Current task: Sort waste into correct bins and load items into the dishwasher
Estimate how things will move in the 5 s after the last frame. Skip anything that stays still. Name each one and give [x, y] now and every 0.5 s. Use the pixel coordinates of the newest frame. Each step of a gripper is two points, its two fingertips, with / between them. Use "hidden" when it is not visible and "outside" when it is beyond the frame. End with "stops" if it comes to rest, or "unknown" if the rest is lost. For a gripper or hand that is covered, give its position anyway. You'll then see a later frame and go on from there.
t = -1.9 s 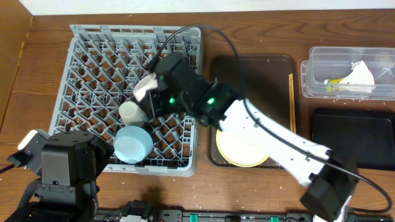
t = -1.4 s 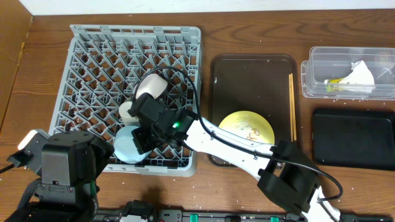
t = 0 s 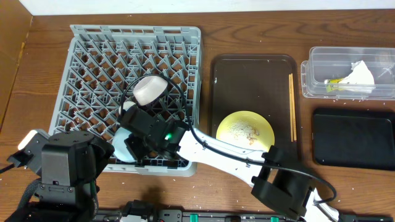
right gripper: [133, 153]/[139, 142] [145, 127]/[150, 116] [151, 80]/[152, 66] [151, 75]/[151, 61] [150, 83]/[149, 68] [149, 90]/[148, 76] [154, 99]/[153, 84] [161, 108]/[159, 92] [198, 101]/[197, 88] [240, 99]/[246, 92] [282, 96]/[294, 96]

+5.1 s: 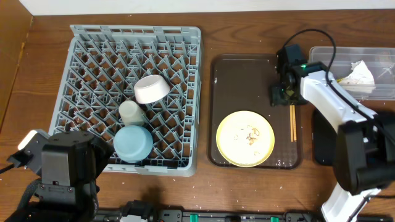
wooden chopstick: [291, 108] [284, 108] [271, 97] [223, 98] [185, 100] stops
wooden chopstick: [293, 107] [293, 107] [293, 107] [293, 107] [293, 107] [293, 107] [293, 107] [293, 107] [272, 88] [251, 69] [221, 77]
right gripper: [283, 97]/[294, 96] [280, 100]/[287, 99] [269, 88]/[273, 88] [222, 83]/[226, 83] [197, 76]/[203, 76] [249, 68]/[261, 68] [266, 77]/[278, 77] [283, 86]/[295, 85] [266, 72]/[275, 72] [249, 58]/[255, 59] [230, 57]/[236, 57]

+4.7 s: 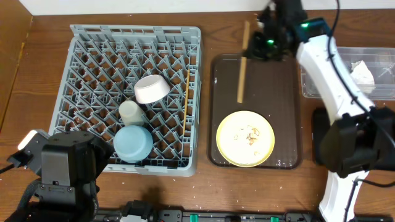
light blue bowl: [133, 144] [133, 144] [133, 144] [133, 144] [133, 144] [133, 144] [136, 142] [140, 141] stops
wooden chopstick: [243, 62] [206, 87] [170, 112] [162, 117] [162, 117] [162, 117] [164, 114] [166, 112] [163, 117] stops
right gripper: [243, 53]/[247, 54] [221, 59]/[229, 60] [200, 65]/[211, 65] [166, 96]/[177, 98] [158, 110]/[169, 113] [157, 117]/[167, 121] [159, 117]/[167, 120] [161, 115]/[168, 117] [159, 109]/[168, 110] stops

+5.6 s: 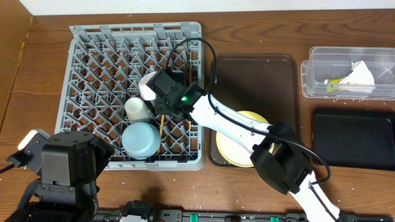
wooden chopstick: [163, 117] [163, 117] [162, 117] [186, 91] [207, 79] [197, 89] [195, 94] [196, 92] [191, 100] [190, 109] [190, 111]
right gripper: [160, 109]/[168, 111] [161, 107]/[167, 109] [161, 106]/[166, 106] [185, 80]/[189, 80] [205, 68]/[209, 68] [193, 77]/[197, 77] [193, 80]/[197, 80] [194, 77]/[199, 77] [192, 81]/[198, 81] [217, 90]/[228, 90] [254, 107]/[266, 105]

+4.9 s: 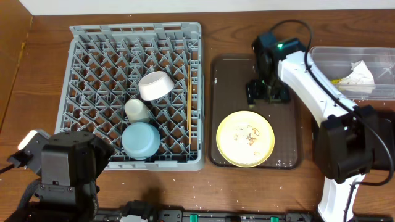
yellow plate: [245, 139] [246, 138] [253, 133] [258, 129] [258, 129] [258, 130] [261, 132] [265, 135] [267, 136] [275, 129] [303, 117]
rice and food scraps: [246, 136] [247, 135] [253, 131] [259, 128] [259, 128] [259, 129] [262, 131] [266, 133] [267, 134] [276, 128] [304, 116]
right gripper: [252, 102]/[265, 101] [259, 119]/[268, 116] [252, 111]/[263, 110] [232, 107]/[245, 106] [220, 126]/[233, 128] [225, 131]/[239, 131] [231, 134]/[245, 132] [236, 135]/[248, 133] [239, 136]/[246, 134] [246, 128]/[252, 125] [272, 110]/[278, 107]

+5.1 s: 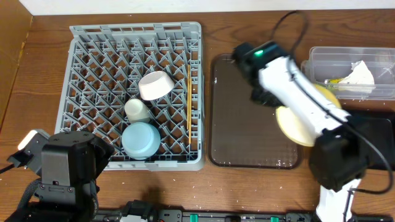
yellow plate: [309, 115] [346, 110] [352, 113] [352, 118] [352, 117] [357, 115] [361, 110] [345, 97] [299, 78] [223, 53] [189, 60]
rice and food scraps: [309, 114] [346, 111] [353, 120] [353, 131] [352, 138] [351, 141] stops
right gripper: [278, 107]/[283, 104] [327, 93]/[332, 90] [339, 92]/[344, 89] [342, 94]/[346, 92] [351, 91]/[354, 89] [364, 92]/[366, 90] [370, 91]/[372, 89] [356, 81]/[358, 79] [308, 66]/[310, 63] [224, 49]/[225, 45] [181, 59]/[184, 56]

